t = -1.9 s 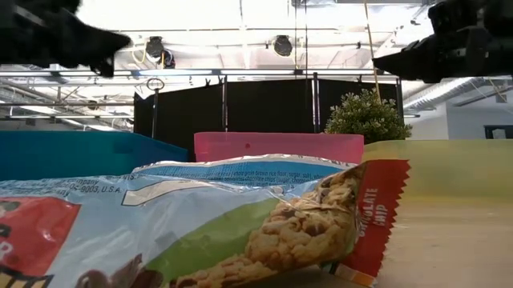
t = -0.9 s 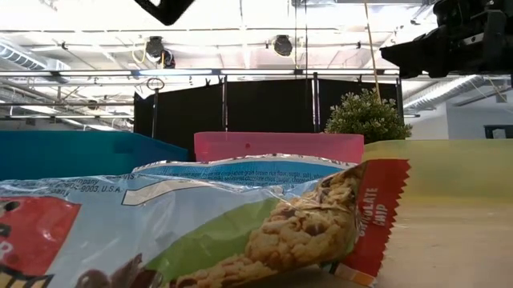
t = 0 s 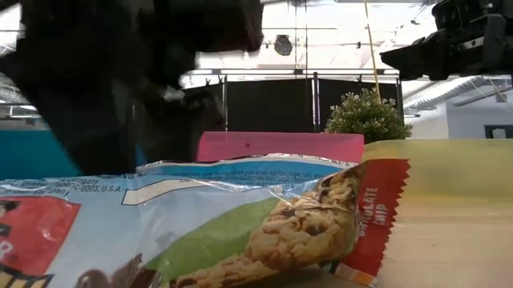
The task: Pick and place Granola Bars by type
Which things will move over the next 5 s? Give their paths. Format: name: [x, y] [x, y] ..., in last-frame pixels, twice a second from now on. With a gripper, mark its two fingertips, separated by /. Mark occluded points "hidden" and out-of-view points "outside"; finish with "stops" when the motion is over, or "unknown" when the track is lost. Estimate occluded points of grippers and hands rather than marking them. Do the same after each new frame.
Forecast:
blue-wrapped granola bar: [247, 192] [247, 192] [250, 109] [233, 38] [154, 24] [175, 57] [250, 120] [282, 159] [282, 170] stops
robot's left gripper: [185, 213]/[122, 216] [217, 233]/[154, 244] [205, 231]/[188, 232] [200, 44]/[188, 38] [150, 50]/[143, 48] [172, 52]/[171, 49] [257, 125]/[258, 126] [270, 161]/[270, 163] [252, 90]/[248, 91] [155, 41]/[155, 41] [136, 65]/[136, 65]
robot's right gripper: [381, 55]/[381, 55] [381, 58]/[381, 58] [381, 56]/[381, 56] [381, 57]/[381, 57] [380, 59]/[380, 59] [380, 61]/[380, 61] [380, 62]/[380, 62] [379, 66]/[379, 66] [376, 68]/[376, 68] [378, 46]/[378, 46] [382, 45]/[382, 45]

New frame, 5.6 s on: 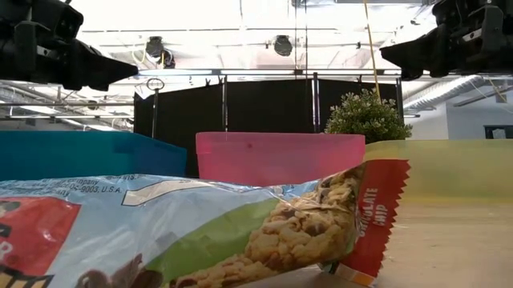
chocolate chip granola bar: [176, 232] [176, 232] [176, 232] [176, 232] [180, 231] [188, 230] [175, 185] hidden [104, 22] [176, 45] [265, 123]
robot's left gripper: [137, 68]/[136, 68] [123, 58]/[122, 57] [157, 11]/[155, 9] outside [190, 176]/outside [186, 254]/outside [153, 231]/[145, 233] outside [103, 4]/[99, 1] [180, 58]/[179, 56] [270, 134]/[270, 134]
robot's right gripper: [381, 51]/[381, 51] [383, 68]/[383, 68] [384, 71]/[384, 71] [386, 86]/[386, 86] [388, 92]/[388, 92] [386, 85]/[386, 85] stops

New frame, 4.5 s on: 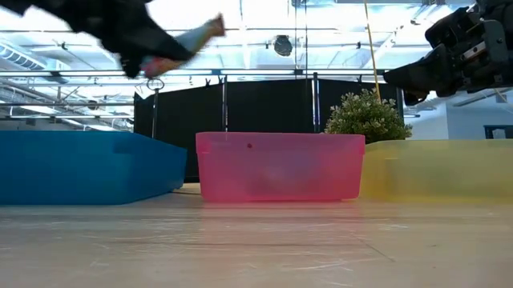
chocolate chip granola bar: [182, 47] [271, 129] [272, 169] [271, 174] stops
robot's left gripper: [188, 59]/[187, 57] [270, 141]/[271, 141] [268, 121]/[267, 116] outside [117, 20]/[117, 20] [109, 51]/[108, 51] [102, 38]/[102, 38] [105, 54]/[105, 54] [105, 55]/[105, 55] [106, 53]/[104, 52] [106, 50]/[105, 49]
robot's right gripper: [385, 82]/[385, 82] [385, 83]/[385, 83] [385, 84]/[385, 84] [384, 79]/[384, 79] [384, 62]/[384, 62] [388, 55]/[388, 55] [399, 42]/[399, 42] [411, 46]/[411, 46] [411, 49]/[411, 49] [411, 44]/[411, 44] [411, 44]/[411, 44]

